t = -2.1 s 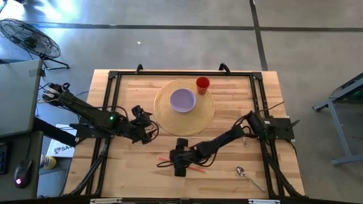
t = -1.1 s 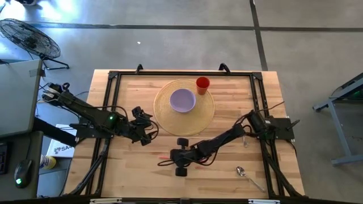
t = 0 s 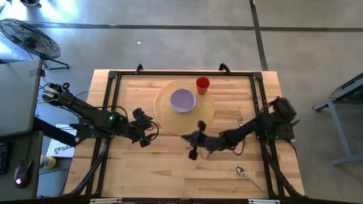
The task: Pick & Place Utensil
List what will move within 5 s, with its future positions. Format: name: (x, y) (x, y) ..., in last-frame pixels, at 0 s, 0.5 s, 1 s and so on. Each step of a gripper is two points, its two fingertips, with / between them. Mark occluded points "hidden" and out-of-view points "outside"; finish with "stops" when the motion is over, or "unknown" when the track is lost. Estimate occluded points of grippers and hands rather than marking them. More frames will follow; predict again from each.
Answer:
red straw: (184, 136) (190, 99) (192, 82) (195, 65) (193, 69) (194, 70) (197, 73) stops
robot's right gripper: (181, 136)/(181, 136) (189, 96)/(189, 96) (193, 63)/(193, 63) (194, 62)/(194, 62) (191, 67)/(191, 67) (191, 66)/(192, 66) (196, 72)/(196, 72) (196, 72)/(197, 71) (194, 76)/(197, 72) (206, 112)/(207, 108) (228, 132)/(230, 131)

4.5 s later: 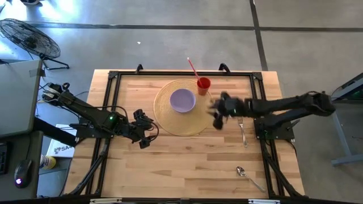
metal fork: (243, 130) (243, 130) (243, 130) (243, 130) (239, 131) (226, 136) (211, 141) (207, 142) stops
robot's right gripper: (206, 112)/(207, 108) (228, 132)/(230, 131) (241, 130)/(242, 130) (240, 130)/(243, 129) (239, 131)/(240, 131) (226, 133)/(226, 133) (208, 142)/(208, 142) (202, 144)/(202, 141) stops

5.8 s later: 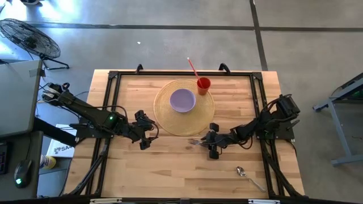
metal fork: (205, 143) (198, 139) (192, 135) (189, 117) (189, 105) stops
robot's right gripper: (200, 145)/(200, 140) (201, 143)/(201, 142) (193, 135)/(193, 134) (183, 114)/(183, 113) (186, 103)/(187, 103) (186, 104)/(186, 103) (185, 102)/(185, 101) (183, 102)/(185, 99) (191, 118)/(194, 111) (211, 147)/(213, 139) (230, 167)/(233, 159)

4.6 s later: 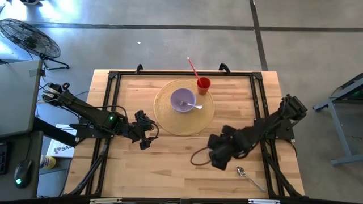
metal spoon: (250, 178) (250, 178) (250, 178) (250, 178) (248, 177) (236, 167) (210, 150) (203, 149) (200, 148) stops
robot's right gripper: (216, 151)/(218, 143) (234, 172)/(237, 165) (251, 176)/(254, 169) (249, 182)/(253, 176) (247, 179)/(248, 177) (237, 167)/(238, 166) (213, 148)/(213, 148) (199, 149)/(199, 149) (196, 147)/(196, 146) stops

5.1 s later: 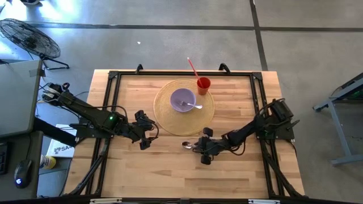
metal spoon: (200, 148) (199, 147) (194, 138) (191, 121) (189, 104) stops
robot's right gripper: (194, 149)/(194, 145) (194, 147)/(194, 146) (189, 139)/(190, 138) (181, 123)/(181, 122) (185, 103)/(185, 102) (186, 99)/(186, 98) (185, 100)/(186, 98) (183, 100)/(183, 99) (194, 110)/(194, 110) (217, 118)/(217, 118) (224, 120)/(224, 120)

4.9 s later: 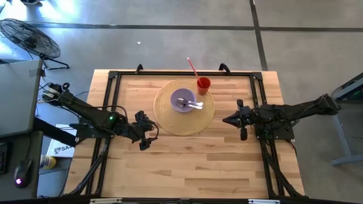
robot's left gripper: (155, 124)/(158, 138) (155, 124)/(158, 138) (156, 125)/(160, 137) (156, 120)/(161, 134) (159, 114)/(162, 128) (148, 110)/(148, 125) (142, 110)/(142, 124) (142, 101)/(143, 115) (141, 98)/(145, 110) (142, 101)/(145, 112) (142, 101)/(145, 112)
robot's right gripper: (223, 120)/(223, 120) (229, 110)/(229, 110) (232, 115)/(232, 115) (230, 121)/(230, 121) stops

